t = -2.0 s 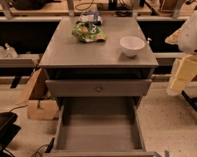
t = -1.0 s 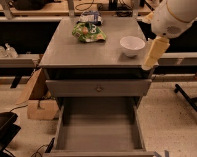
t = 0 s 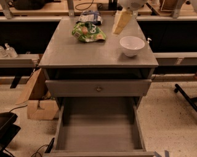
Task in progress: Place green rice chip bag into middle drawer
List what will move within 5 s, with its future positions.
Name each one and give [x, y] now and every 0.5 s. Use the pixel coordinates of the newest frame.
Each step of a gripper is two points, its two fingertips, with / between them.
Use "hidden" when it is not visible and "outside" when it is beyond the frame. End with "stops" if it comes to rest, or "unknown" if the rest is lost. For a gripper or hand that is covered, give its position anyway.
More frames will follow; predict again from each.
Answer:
robot gripper: [115, 34]/[112, 0] [108, 32]/[105, 0] [101, 32]/[98, 1] [96, 34]/[92, 3] [93, 39]/[87, 8] [90, 44]/[83, 14] [89, 47]/[82, 18] [86, 42]/[81, 24] [84, 39]/[82, 28] [84, 38]/[82, 31] [83, 38]/[81, 32]

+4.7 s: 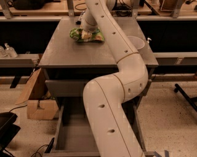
green rice chip bag: [87, 35] [86, 35] [86, 35] [87, 32] [97, 16] [105, 1] [97, 10] [90, 38] [94, 73] [96, 92] [97, 98]
robot gripper: [83, 38]/[82, 32] [83, 38]/[81, 32] [83, 37]/[82, 30] [84, 33]/[83, 26] [93, 15]/[92, 12] [101, 0]/[100, 0] [94, 11]/[94, 6] [89, 40]/[88, 28] [92, 75]/[90, 64] [95, 93]/[92, 84] [95, 100]/[92, 90]

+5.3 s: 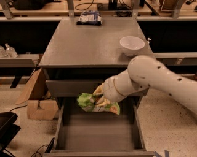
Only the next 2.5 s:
green rice chip bag: [98, 104] [104, 117] [106, 121] [106, 122] [105, 123] [105, 123]
robot gripper: [96, 105]/[93, 96] [101, 119]/[99, 111] [104, 123]/[102, 115] [103, 123]/[102, 115] [103, 123]/[102, 116] [103, 124]/[101, 117]

